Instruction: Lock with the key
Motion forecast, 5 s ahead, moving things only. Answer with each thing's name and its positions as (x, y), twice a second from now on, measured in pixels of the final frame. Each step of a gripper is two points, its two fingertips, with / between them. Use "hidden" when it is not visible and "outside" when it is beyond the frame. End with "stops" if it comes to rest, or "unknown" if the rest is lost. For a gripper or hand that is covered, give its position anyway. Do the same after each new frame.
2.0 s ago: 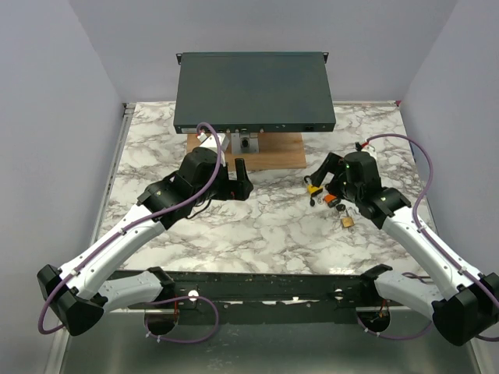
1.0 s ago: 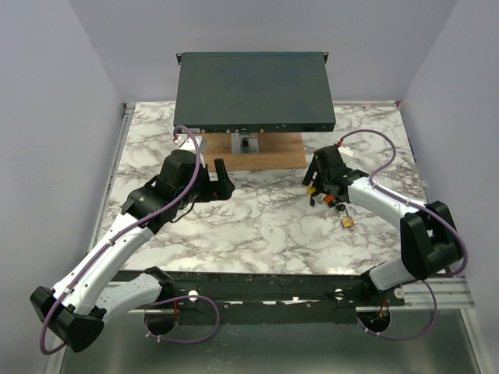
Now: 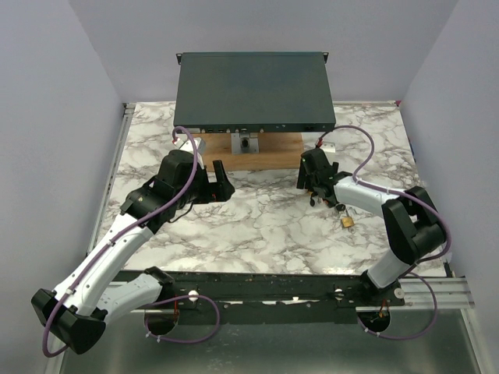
yellow padlock: (313, 187) hidden hidden hidden (258, 188) (252, 199) (254, 196) (254, 196) (247, 196) (234, 178) (230, 166)
small silver keys: (320, 199) hidden hidden hidden hidden hidden hidden hidden hidden (251, 187) (249, 175)
robot's left gripper: (207, 191)/(233, 189) (206, 193)/(232, 191) (206, 193)/(232, 190) (211, 195)/(236, 193) (224, 178)/(245, 182) (234, 184)/(248, 184) (243, 190)/(250, 189) (246, 190)/(249, 190) (241, 189)/(241, 189) (230, 173)/(230, 173) (223, 158)/(223, 158)
robot's right gripper: (304, 181)/(324, 184) (304, 189)/(322, 190) (304, 191)/(318, 192) (296, 185)/(309, 185) (264, 199)/(274, 191) (252, 210)/(260, 199) (253, 209)/(262, 197) (253, 209)/(260, 197) (248, 211)/(256, 192) (245, 190)/(256, 163) (238, 180)/(241, 153)

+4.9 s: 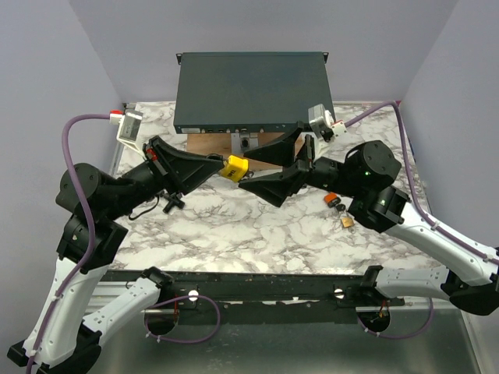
yellow padlock: (230, 167) (232, 162) (238, 165) (248, 179) (252, 196) (252, 200) (250, 201) (250, 203) (252, 201) (252, 196) (252, 196)
robot's left gripper: (224, 159)/(224, 160) (224, 151)/(224, 151) (226, 152)/(226, 152) (222, 159)/(227, 165) (229, 187)/(232, 196) (232, 197)/(233, 201) (234, 199)/(234, 199) (236, 202)/(236, 202) (241, 201)/(241, 201) (243, 196)/(243, 196) (245, 197)/(245, 197)
robot's right gripper: (240, 181)/(244, 153) (232, 173)/(233, 155) (231, 170)/(231, 160) (236, 181)/(237, 172) (253, 204)/(252, 195) (254, 209)/(253, 199) (250, 209)/(250, 200) (250, 210)/(249, 201) (249, 208)/(249, 199) (247, 202)/(248, 194) (247, 202)/(248, 194)

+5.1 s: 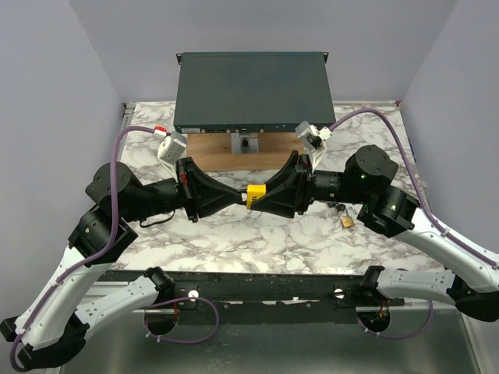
yellow padlock: (253, 196) (250, 192) (247, 187) (248, 187) (247, 195) (240, 201) (239, 205) stops
small silver keys: hidden hidden hidden hidden hidden (258, 206) (258, 212) (257, 218) (256, 222) (253, 224) (249, 224)
robot's left gripper: (246, 198)/(246, 198) (245, 192)/(245, 192) (241, 188)/(244, 189) (238, 188)/(240, 189) (233, 189)/(233, 189) (229, 197)/(229, 197) (228, 199)/(228, 199) (228, 199)/(228, 199) (231, 198)/(231, 198) (237, 194)/(237, 194) (237, 187)/(237, 187)
robot's right gripper: (247, 203)/(248, 194) (247, 199)/(248, 191) (243, 195)/(245, 188) (242, 195)/(245, 187) (258, 201)/(260, 177) (261, 211)/(261, 189) (255, 213)/(254, 200) (253, 212)/(252, 209) (252, 217)/(251, 215) (249, 219)/(249, 219) (245, 219)/(245, 218)

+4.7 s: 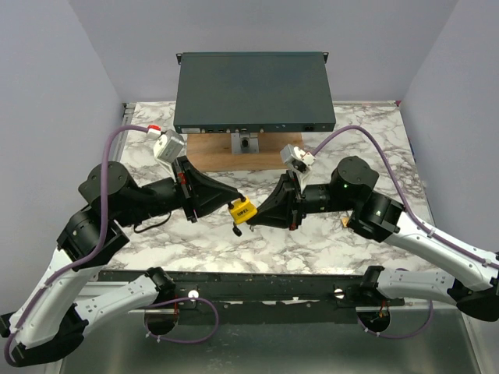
yellow padlock: (242, 209) (240, 207) (235, 195) (241, 207) (254, 211) (263, 207) stops
small silver keys: (251, 226) (248, 222) (250, 235) (271, 211) (284, 199) (282, 201) (280, 202) (272, 205) stops
robot's left gripper: (239, 191)/(239, 191) (237, 187)/(237, 187) (232, 180)/(232, 180) (232, 181)/(232, 181) (249, 202)/(249, 202) (259, 196)/(260, 196) (250, 196)/(259, 192) (238, 193)/(253, 188) (230, 199)/(245, 194) stops
robot's right gripper: (247, 220)/(247, 220) (246, 218)/(246, 218) (250, 232)/(250, 232) (264, 208)/(265, 208) (285, 196)/(285, 196) (283, 196)/(283, 196) (280, 196)/(280, 196) (265, 199)/(265, 199) (258, 197)/(266, 197) (293, 179)/(307, 183) (328, 190)/(346, 201)

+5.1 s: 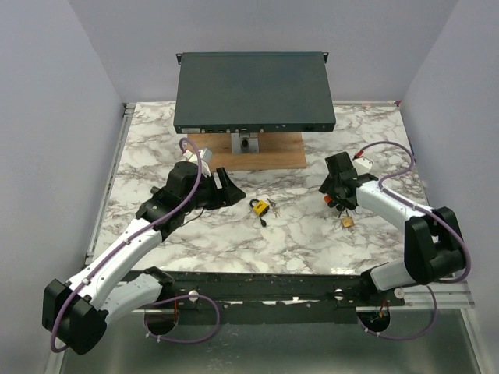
orange padlock with keys: (331, 199) (330, 198) (322, 194) (312, 186) (301, 173) (299, 170) (298, 168) (297, 168) (297, 167) (286, 160) (274, 158)
robot's left gripper: (229, 197)/(245, 195) (229, 198)/(245, 195) (234, 196)/(249, 194) (259, 174)/(273, 181) (274, 154)/(284, 165) (279, 161)/(284, 170) (282, 161)/(286, 167) (284, 162)/(287, 166) (286, 165)/(286, 165) (279, 167)/(279, 167) (259, 156)/(259, 156)
robot's right gripper: (328, 191)/(345, 202) (329, 194)/(340, 200) (326, 196)/(336, 200) (312, 181)/(321, 184) (300, 164)/(307, 164) (299, 161)/(306, 161) (299, 162)/(305, 162) (298, 160)/(304, 160) (296, 161)/(303, 161) (293, 154)/(308, 151) (304, 156)/(305, 125)

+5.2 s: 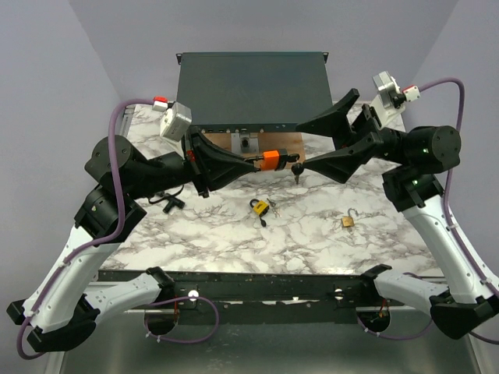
orange padlock with keys: (271, 161) (266, 163) (263, 161) (263, 162) (263, 164) (262, 166) (259, 170) (256, 168) stops
robot's right gripper: (303, 160)/(296, 127) (280, 176)/(268, 148) (272, 172)/(266, 154) (268, 174)/(264, 162) (268, 170)/(266, 162) (265, 175)/(262, 168) (261, 177)/(259, 170) (255, 174)/(254, 168) (255, 168)/(254, 162) (251, 172)/(251, 165) (248, 174)/(248, 168)

